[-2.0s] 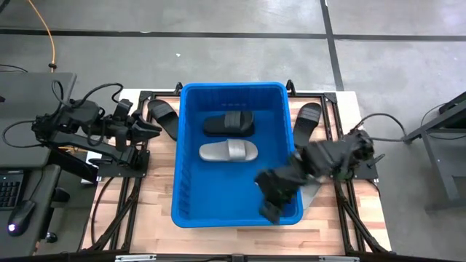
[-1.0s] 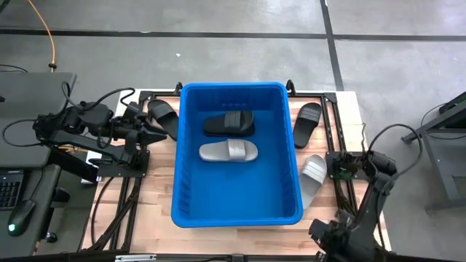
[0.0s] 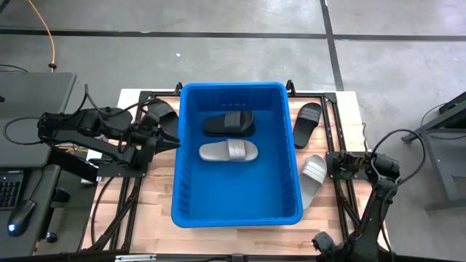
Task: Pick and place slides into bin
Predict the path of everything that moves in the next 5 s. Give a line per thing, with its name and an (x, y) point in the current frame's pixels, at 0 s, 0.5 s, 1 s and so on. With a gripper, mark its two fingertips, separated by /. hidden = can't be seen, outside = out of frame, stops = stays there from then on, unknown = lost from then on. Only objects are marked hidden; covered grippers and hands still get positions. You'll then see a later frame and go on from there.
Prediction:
white slide sandal: (310, 181) (310, 181) (310, 181) (310, 181) (310, 181) (310, 181) (312, 183) (315, 188) (318, 194) (314, 199) (300, 208)
robot's right gripper: outside (324, 223)/(324, 223) (323, 208)/(323, 208) (318, 199)/(318, 199) (313, 184)/(318, 178) (315, 184)/(322, 178) (315, 179)/(321, 175) (322, 182)/(322, 182) (339, 196)/(339, 196) (330, 196)/(330, 196) (321, 214)/(321, 214)

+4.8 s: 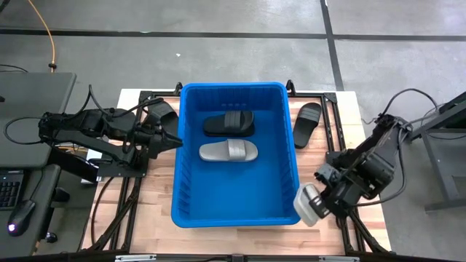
white slide sandal: (309, 204) (287, 215) (262, 184) (240, 165) (225, 159) (219, 157) (214, 164) (212, 169) (205, 178) (181, 192) (179, 193)
robot's left gripper: (182, 141)/(183, 144) (181, 150)/(181, 151) (182, 165)/(180, 164) (196, 175)/(198, 173) (202, 176)/(206, 175) (210, 172)/(215, 170) (211, 168)/(216, 167) (212, 171)/(213, 171) (200, 184)/(201, 186) (183, 191)/(182, 193) (174, 199)/(170, 200)
robot's right gripper: (325, 204)/(325, 204) (306, 216)/(306, 216) (274, 187)/(274, 187) (254, 146)/(254, 146) (238, 145)/(238, 145) (230, 141)/(230, 141) (222, 152)/(222, 152) (226, 152)/(226, 151) (228, 168)/(235, 158) (236, 163)/(243, 153) (220, 163)/(225, 154)

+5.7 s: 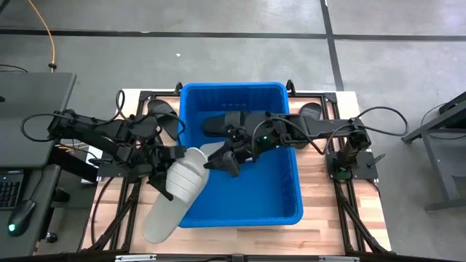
white slide sandal: (176, 194) (176, 196) (174, 191) (179, 218) (175, 207) (172, 185) (201, 147) (225, 147) stops
robot's left gripper: (177, 198)/(172, 199) (177, 197)/(173, 199) (175, 190)/(164, 195) (141, 170)/(125, 176) (132, 154)/(117, 160) (134, 153)/(119, 159) (139, 147)/(125, 153) stops
robot's right gripper: (206, 167)/(209, 161) (199, 170)/(199, 170) (202, 171)/(202, 171) (203, 206)/(203, 206) (191, 194)/(191, 194) (198, 169)/(198, 169) (231, 140)/(231, 140) (242, 144)/(242, 144) (239, 141)/(239, 141) (238, 138)/(238, 138) (239, 149)/(239, 149)

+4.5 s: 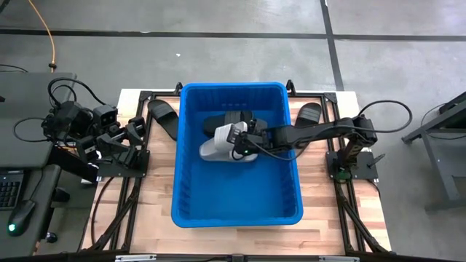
robot's left gripper: (141, 144)/(128, 150) (141, 146)/(128, 152) (141, 146)/(128, 152) (141, 146)/(128, 152) (143, 144)/(130, 150) (149, 143)/(137, 149) (151, 140)/(140, 147) (166, 136)/(158, 142) (179, 136)/(174, 142) (178, 125)/(176, 130) (175, 128)/(170, 133)
robot's right gripper: (238, 138)/(238, 138) (239, 149)/(239, 149) (239, 154)/(249, 156) (242, 161)/(256, 161) (248, 173)/(261, 169) (241, 198)/(249, 186) (293, 216)/(301, 202) (324, 198)/(332, 185) (326, 174)/(335, 165) (316, 159)/(328, 153) (311, 139)/(323, 143)

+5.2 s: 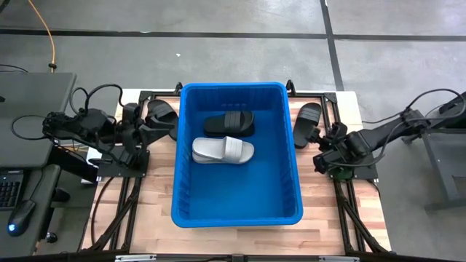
black slide sandal: (307, 125) (307, 125) (307, 125) (307, 125) (307, 125) (306, 125) (306, 124) (308, 117) (316, 101) (324, 85) (300, 79)
robot's left gripper: (175, 127)/(170, 132) (171, 121)/(165, 124) (169, 112)/(163, 114) (169, 111)/(164, 113) (169, 113)/(164, 116) (169, 113)/(164, 116) (169, 113)/(164, 116) (169, 112)/(164, 115) (170, 109)/(167, 111) (171, 108)/(168, 112) (175, 109)/(173, 112)
robot's right gripper: (307, 133)/(316, 139) (301, 127)/(306, 135) (310, 118)/(315, 126) (309, 118)/(309, 127) (309, 114)/(309, 124) (311, 110)/(309, 120) (308, 113)/(308, 114) (306, 108)/(306, 108) (315, 88)/(315, 88) (322, 75)/(322, 75) (301, 73)/(301, 73)

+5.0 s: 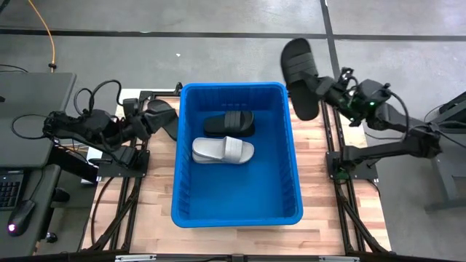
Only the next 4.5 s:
black slide sandal: (300, 79) (265, 88) (230, 97) (201, 105) (198, 105) (196, 109) (193, 121) (190, 139) (188, 157) (190, 165)
robot's left gripper: (175, 109)/(173, 112) (179, 115)/(178, 117) (191, 125)/(190, 127) (197, 128)/(196, 129) (199, 131)/(198, 132) (198, 136)/(198, 136) (188, 147)/(187, 148) (164, 158)/(163, 158) (163, 176)/(162, 176) (170, 183)/(169, 184)
robot's right gripper: (301, 73)/(301, 73) (262, 83)/(262, 83) (232, 93)/(232, 93) (200, 100)/(200, 100) (199, 98)/(199, 98) (199, 100)/(199, 100) (195, 117)/(196, 116) (212, 130)/(215, 126) (217, 127)/(222, 123) (215, 136)/(219, 131)

